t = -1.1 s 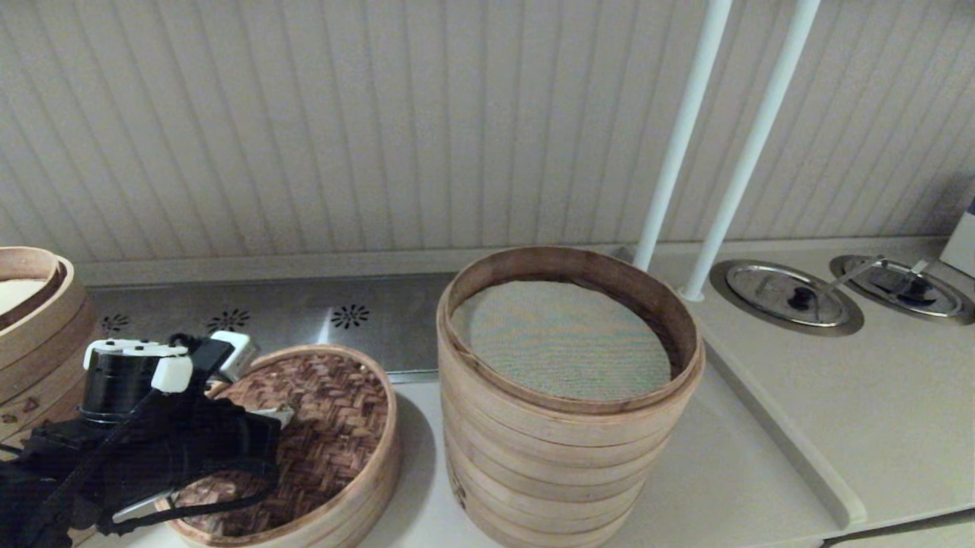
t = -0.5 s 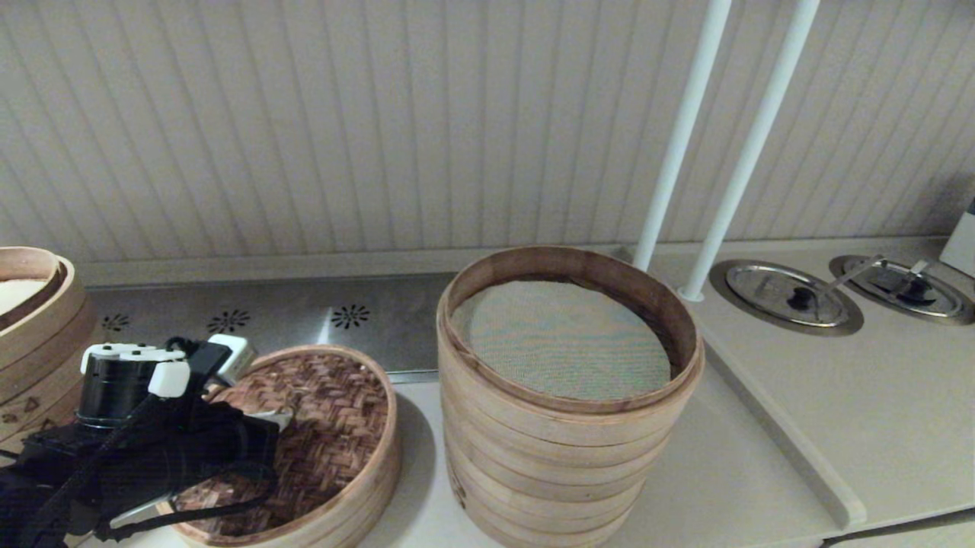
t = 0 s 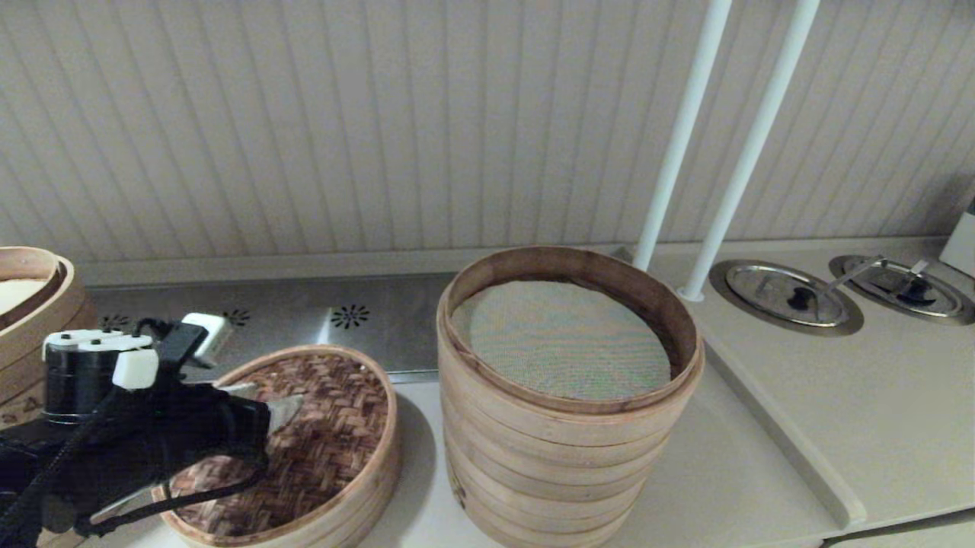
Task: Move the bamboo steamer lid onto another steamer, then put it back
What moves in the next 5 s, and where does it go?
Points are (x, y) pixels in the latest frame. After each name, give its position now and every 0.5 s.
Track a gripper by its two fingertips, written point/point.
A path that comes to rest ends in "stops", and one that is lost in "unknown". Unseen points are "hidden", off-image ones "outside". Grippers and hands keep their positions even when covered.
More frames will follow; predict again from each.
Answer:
robot's left gripper: (254, 388)/(299, 397) (161, 358)/(228, 368) (24, 488)/(26, 489) outside outside outside outside stops

